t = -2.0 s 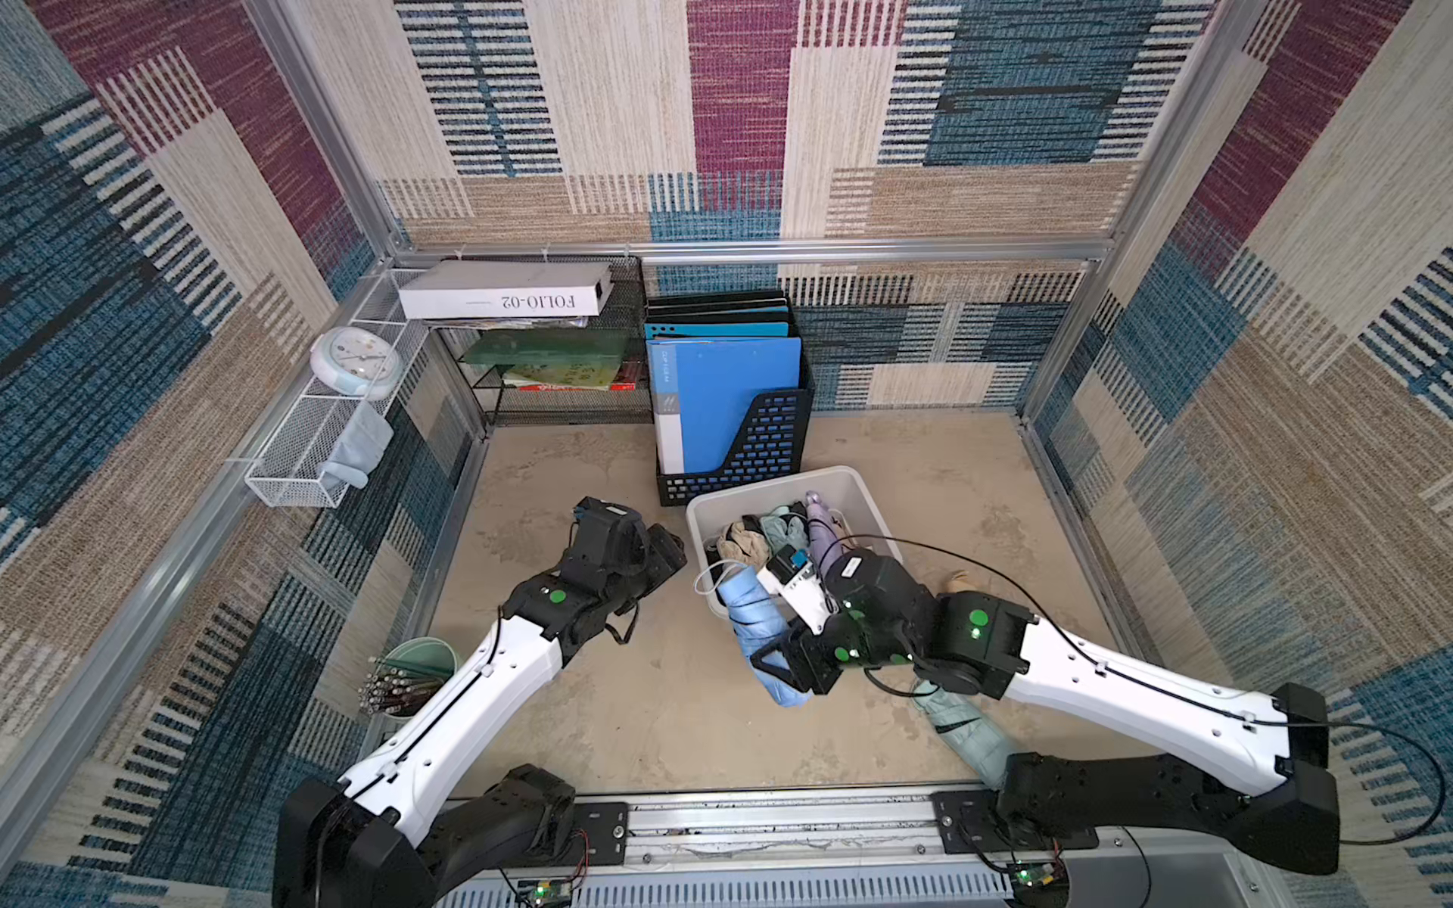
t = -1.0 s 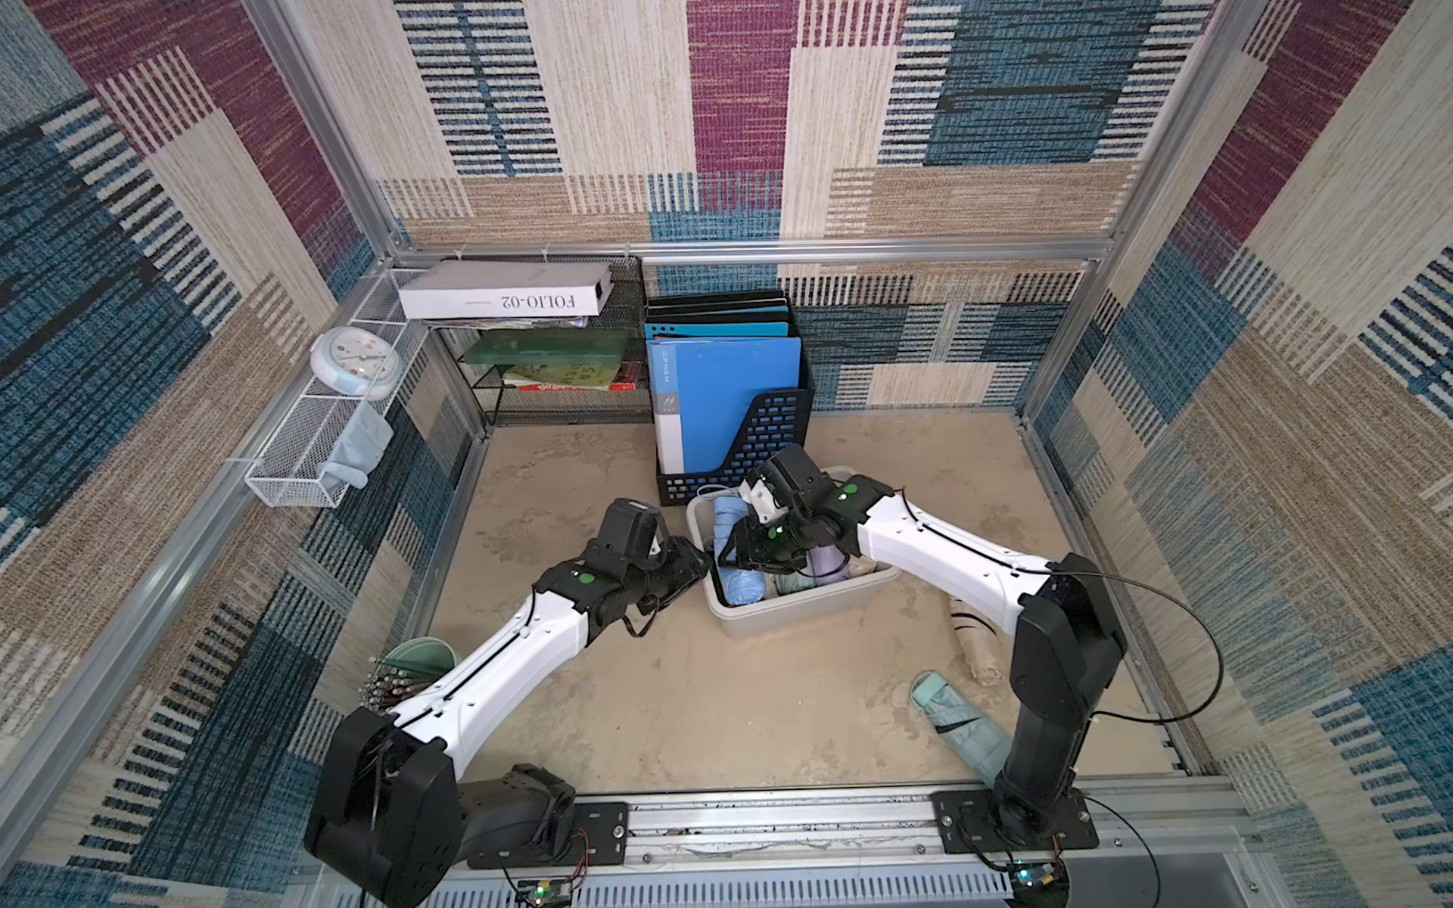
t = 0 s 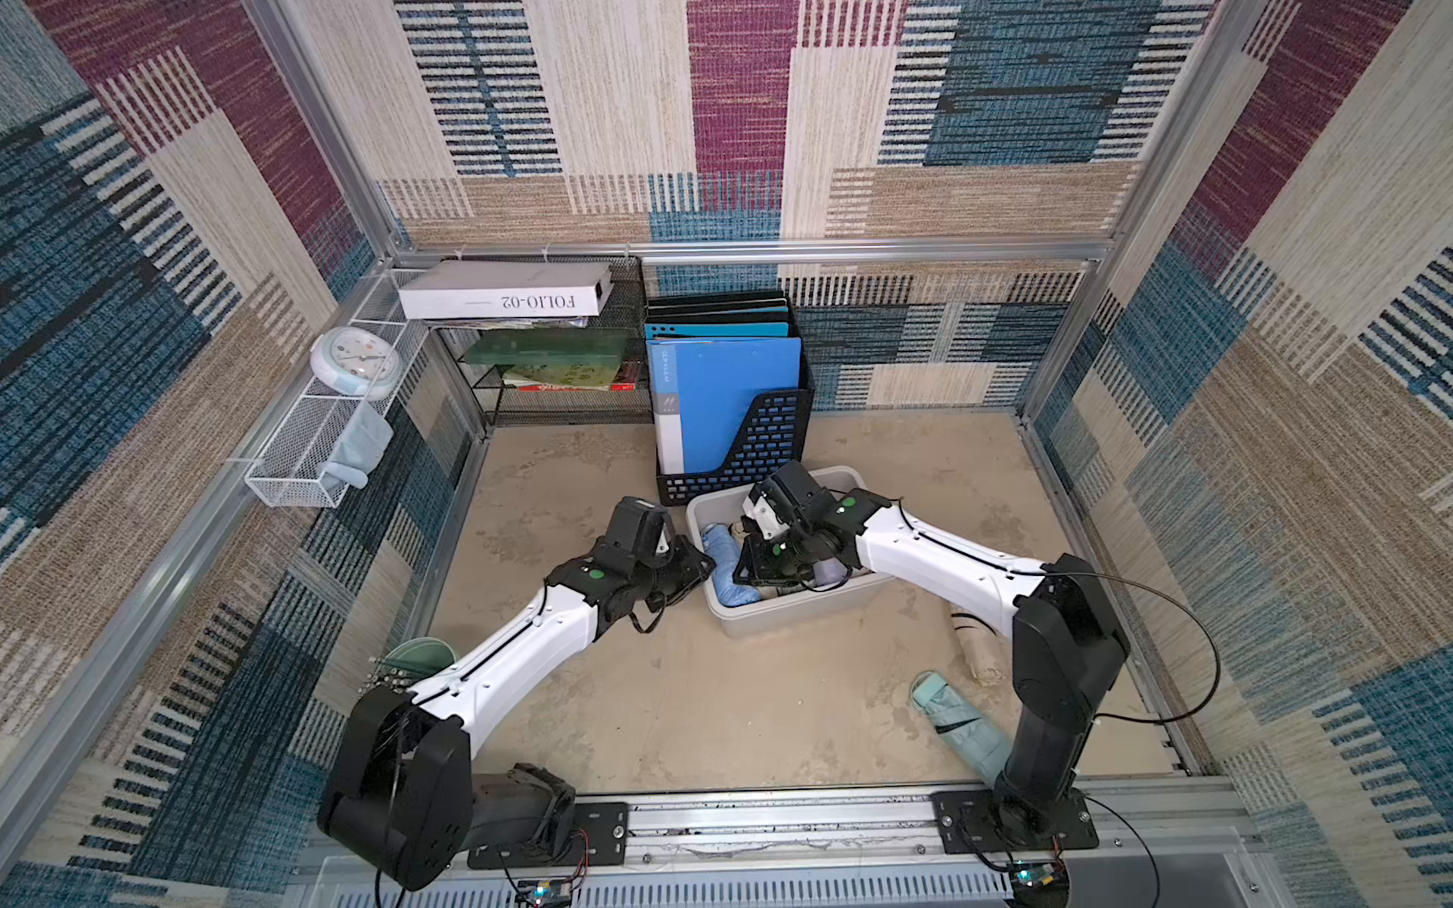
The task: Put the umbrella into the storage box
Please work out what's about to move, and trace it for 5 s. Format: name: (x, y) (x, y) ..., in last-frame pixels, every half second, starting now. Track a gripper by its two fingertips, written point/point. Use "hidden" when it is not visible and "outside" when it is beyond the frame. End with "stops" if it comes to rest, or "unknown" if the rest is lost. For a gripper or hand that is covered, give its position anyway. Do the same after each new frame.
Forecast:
beige striped folded umbrella: (974, 633) (974, 633) (974, 633) (974, 633) (974, 633) (975, 633) (973, 626) (964, 586) (898, 538) (829, 506) (831, 524)
robot's left gripper: (702, 575)/(714, 565) (705, 568)/(713, 562) (690, 576)/(699, 570) (668, 583)/(703, 558) stops
robot's right gripper: (734, 579)/(749, 579) (721, 568)/(751, 567) (831, 556)/(874, 559) (936, 591)/(1000, 615) (946, 610)/(1008, 634) (950, 635)/(1002, 647) (958, 643)/(990, 648) (951, 601)/(971, 606) (898, 516)/(917, 518) (822, 529)/(840, 526) (821, 544)/(851, 537)

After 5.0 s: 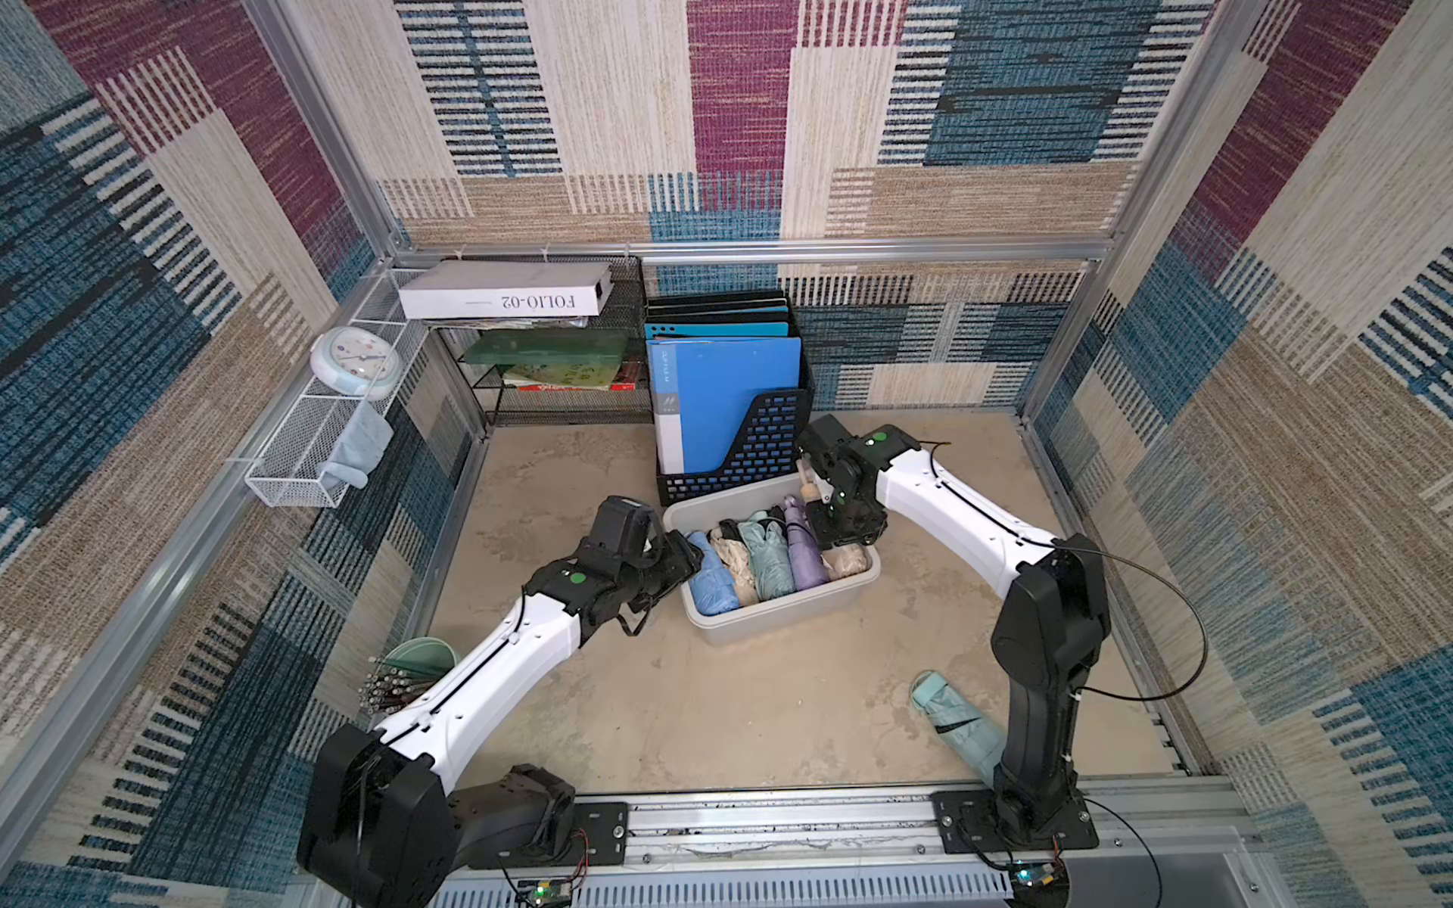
mint green folded umbrella: (967, 729) (967, 729) (967, 729) (967, 729) (967, 729) (958, 722) (913, 686) (894, 672) (894, 673) (893, 674) (872, 678)
robot's left gripper: (673, 577)/(702, 554) (674, 578)/(702, 555) (673, 577)/(703, 553) (662, 583)/(694, 558) (660, 579)/(691, 552) (655, 578)/(686, 551) (651, 581)/(682, 554) (645, 591)/(674, 563) (657, 577)/(691, 547) (665, 578)/(686, 560) (670, 571)/(682, 560)
robot's right gripper: (821, 544)/(851, 537) (832, 543)/(846, 540) (822, 530)/(852, 525) (901, 663)/(954, 663) (913, 717)/(971, 725) (897, 706)/(948, 717) (855, 657)/(901, 670) (849, 637)/(895, 632) (843, 624)/(888, 607) (858, 646)/(911, 647) (846, 681)/(896, 680)

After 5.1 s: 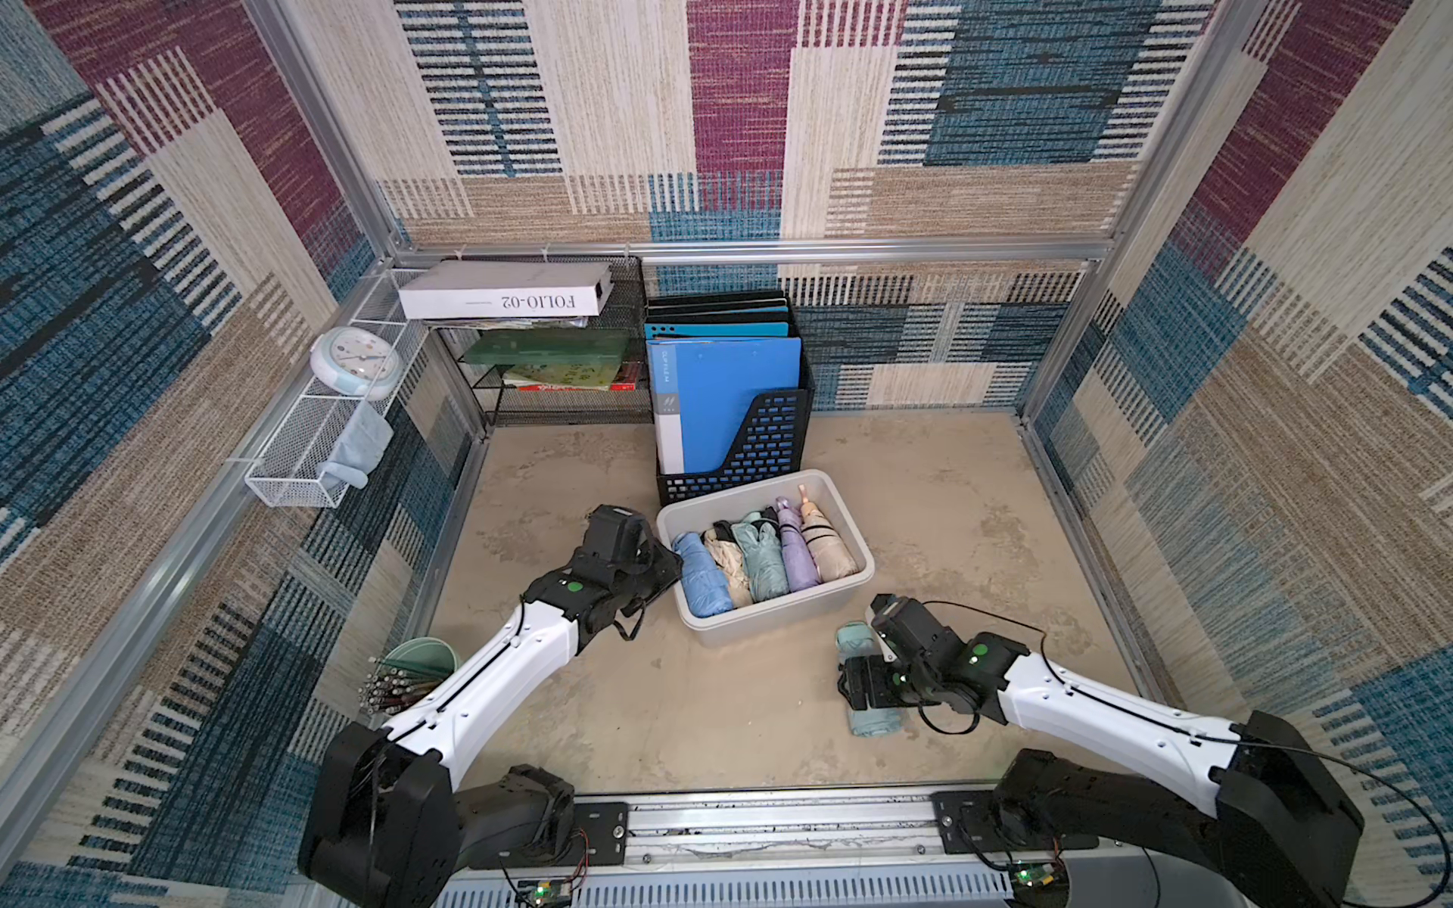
light blue folded umbrella: (702, 574) (702, 574) (702, 574) (702, 574) (702, 574) (702, 574) (702, 574) (702, 574) (734, 572) (745, 574) (749, 575)
beige striped folded umbrella: (824, 538) (824, 538) (824, 538) (824, 538) (824, 538) (824, 538) (824, 538) (824, 538) (860, 545) (873, 550) (878, 554)
mint green folded umbrella: (867, 679) (867, 679) (873, 674) (892, 662) (863, 587) (786, 537) (741, 555) (737, 561) (769, 561) (780, 563) (785, 566)
white storage box: (765, 554) (765, 554) (765, 554) (765, 554) (765, 554) (765, 554) (765, 554) (765, 554) (801, 556) (814, 558) (819, 561)
lilac folded umbrella: (795, 547) (795, 547) (795, 547) (795, 547) (795, 547) (795, 547) (795, 547) (795, 547) (829, 553) (842, 556) (848, 559)
robot's left gripper: (664, 574)/(680, 560) (647, 584)/(679, 557) (639, 584)/(672, 556) (634, 584)/(666, 555) (643, 585)/(673, 559) (653, 589)/(678, 567) (665, 584)/(684, 569) (679, 578)/(688, 571) (709, 571)/(716, 567) (643, 537)/(703, 526) (546, 565)/(608, 563)
robot's right gripper: (841, 686)/(892, 683) (846, 693)/(893, 691) (856, 687)/(888, 688) (880, 669)/(910, 675) (890, 598)/(921, 604) (769, 541)/(795, 540) (722, 567)/(747, 563) (716, 556)/(760, 549) (834, 537)/(882, 541) (932, 535)/(996, 553) (974, 570)/(1037, 589)

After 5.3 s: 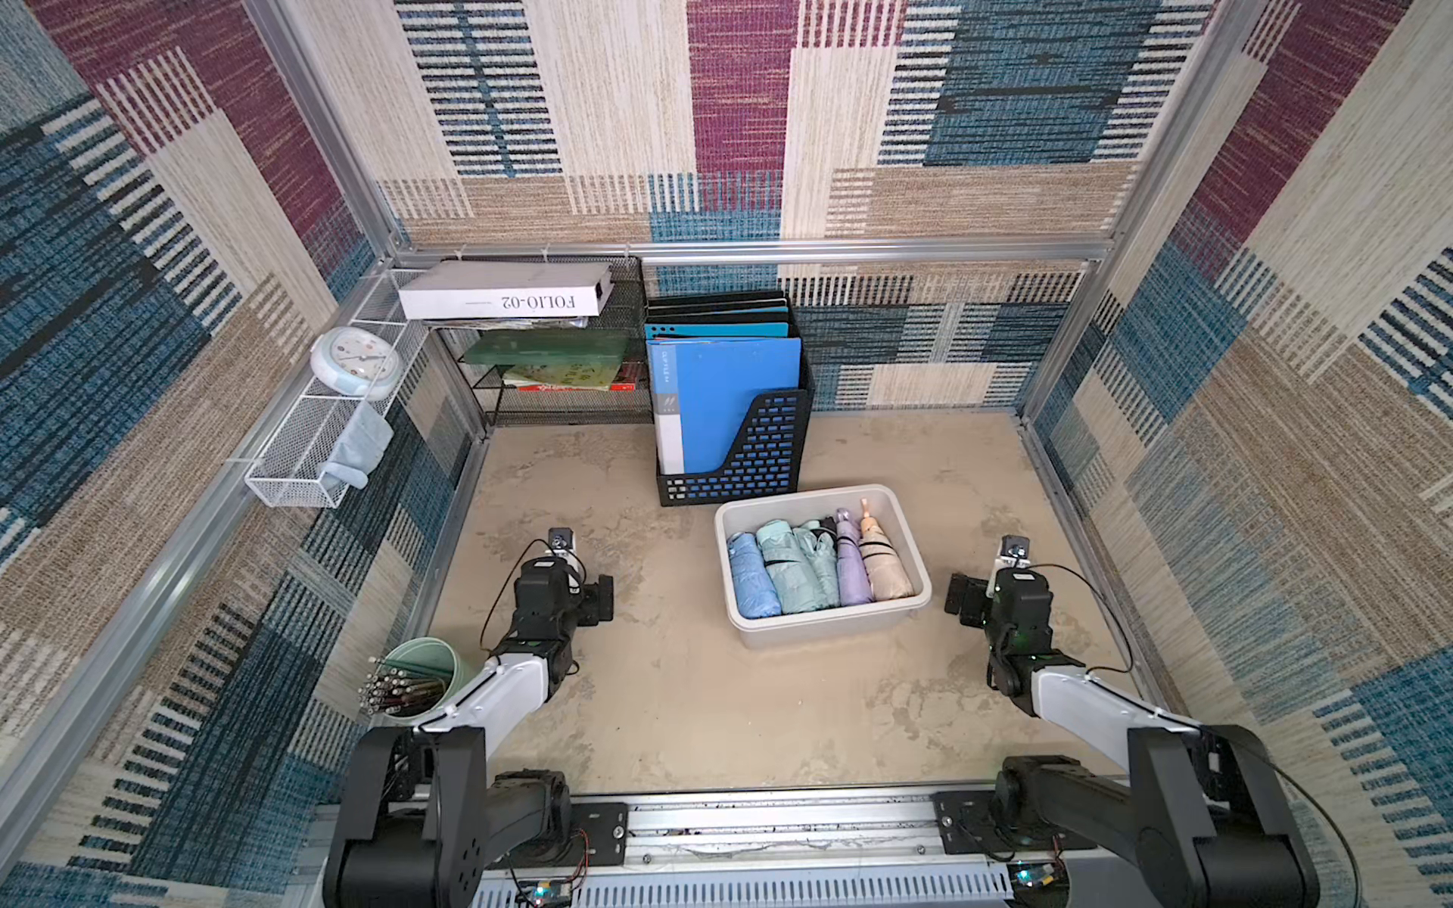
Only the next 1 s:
robot's left gripper: (545, 578)/(604, 578) (565, 552)/(617, 553) (564, 548)/(618, 548)
robot's right gripper: (961, 574)/(1021, 586) (949, 537)/(1005, 540) (945, 532)/(1003, 532)

